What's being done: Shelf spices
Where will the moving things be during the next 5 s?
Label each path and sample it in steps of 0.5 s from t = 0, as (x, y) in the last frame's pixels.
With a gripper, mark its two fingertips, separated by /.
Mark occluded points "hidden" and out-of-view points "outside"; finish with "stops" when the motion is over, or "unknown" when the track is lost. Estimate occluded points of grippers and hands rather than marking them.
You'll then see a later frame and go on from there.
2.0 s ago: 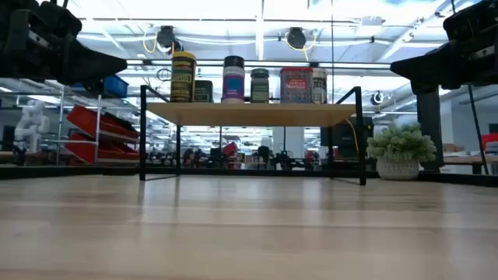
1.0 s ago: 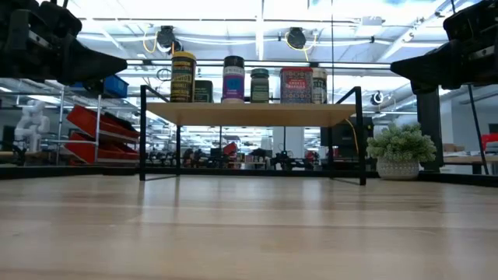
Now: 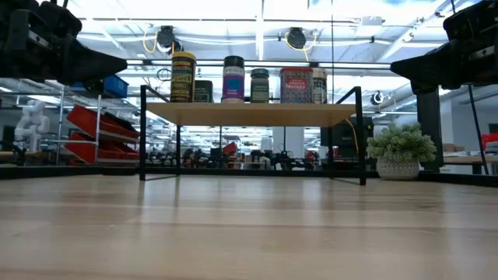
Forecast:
robot's left gripper: (125, 67)/(125, 67) (125, 67)/(125, 67) (125, 67)/(125, 67) (125, 67)/(125, 67) (125, 67)/(125, 67) (125, 67)/(125, 67) (125, 67)/(125, 67) (125, 67)/(125, 67) (125, 67)/(125, 67) (126, 59)/(126, 59) (125, 5)/(125, 5)

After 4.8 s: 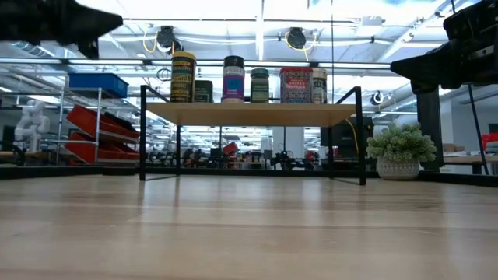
robot's left gripper: (125, 23)/(125, 23) outside outside outside outside outside outside outside (184, 13)/(187, 11) (188, 28)/(187, 23) (191, 46)/(188, 33)
robot's right gripper: (391, 68)/(391, 68) (391, 68)/(391, 68) (391, 66)/(391, 66) (391, 58)/(391, 58) (399, 26)/(399, 26) (402, 12)/(402, 12) outside outside outside/(343, 2) (343, 8)/(341, 13) outside/(343, 4)

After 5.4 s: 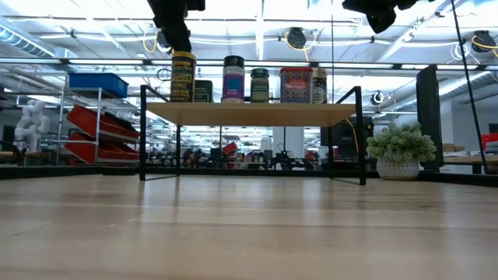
yellow-lidded onion seasoning can: (183, 77) (183, 77) (183, 77) (183, 77) (183, 77) (183, 77) (183, 77) (181, 75) (176, 67) (164, 53) (142, 63)
robot's left gripper: (192, 63)/(189, 52) (186, 67)/(183, 57) (186, 68)/(183, 57) (187, 76)/(182, 66) (186, 76)/(182, 67) (186, 75)/(182, 66) (185, 75)/(182, 67) (184, 74)/(181, 68) (178, 63)/(174, 55) (168, 43)/(162, 28) (150, 17)/outside

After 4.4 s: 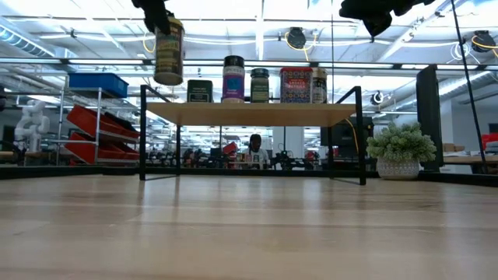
yellow-lidded onion seasoning can: (169, 51) (147, 61) (124, 70) (116, 99) (112, 127) (110, 133) (113, 131) (112, 138) (117, 140) stops
robot's left gripper: (171, 47)/(167, 34) (153, 22)/(144, 1) (125, 45)/(111, 29) (124, 89)/(112, 81) (115, 117)/(102, 114) (114, 118)/(101, 115) (119, 116)/(105, 112) (118, 122)/(104, 119) (125, 121)/(109, 117) (124, 115)/(106, 107) (138, 89)/(128, 78)
robot's right gripper: (342, 8)/(339, 12) (342, 7)/(340, 12) (342, 8)/(339, 14) (335, 14)/(332, 19) (334, 15)/(331, 20) (334, 15)/(331, 20) (334, 15)/(331, 20) (334, 15)/(331, 20) (334, 15)/(331, 20) (327, 11)/(325, 15) outside

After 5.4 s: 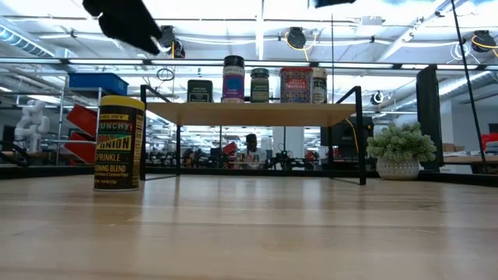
glass spice jar with white label: (317, 83) (317, 83) (317, 83) (317, 83) (317, 83) (317, 83) (319, 82) (320, 55) (316, 19) (304, 7) (286, 22)
robot's left gripper: (159, 53)/(159, 37) (175, 31)/(176, 10) (177, 39)/(180, 22) (181, 35)/(183, 17) (182, 34)/(184, 16) (182, 34)/(184, 16) (182, 34)/(184, 16) (185, 30)/(189, 11) (219, 16)/outside (244, 18)/outside (245, 17)/outside
robot's right gripper: (315, 1)/(315, 9) (314, 52)/(314, 60) (311, 60)/(310, 68) (313, 66)/(312, 76) (311, 73)/(310, 83) (311, 75)/(311, 82) (313, 74)/(313, 82) (317, 40)/(318, 51) outside/(314, 10) outside outside/(278, 17)

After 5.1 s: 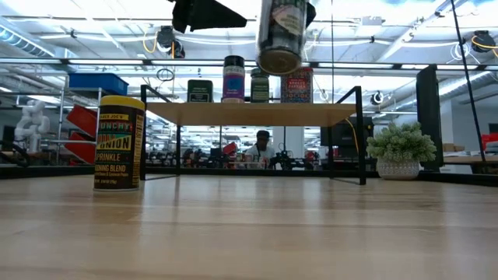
glass spice jar with white label: (282, 26) (273, 24) (271, 24) (272, 24) (270, 25) (258, 15) (228, 2) (233, 3) stops
robot's left gripper: (245, 21)/outside (252, 37)/(280, 1) (259, 40)/(282, 8) (264, 35)/(281, 8) (263, 33)/(279, 7) (251, 16)/outside outside outside outside stops
robot's right gripper: outside/(274, 15) outside/(268, 13) outside/(267, 13) outside/(265, 12) outside/(258, 4) outside outside outside outside outside outside

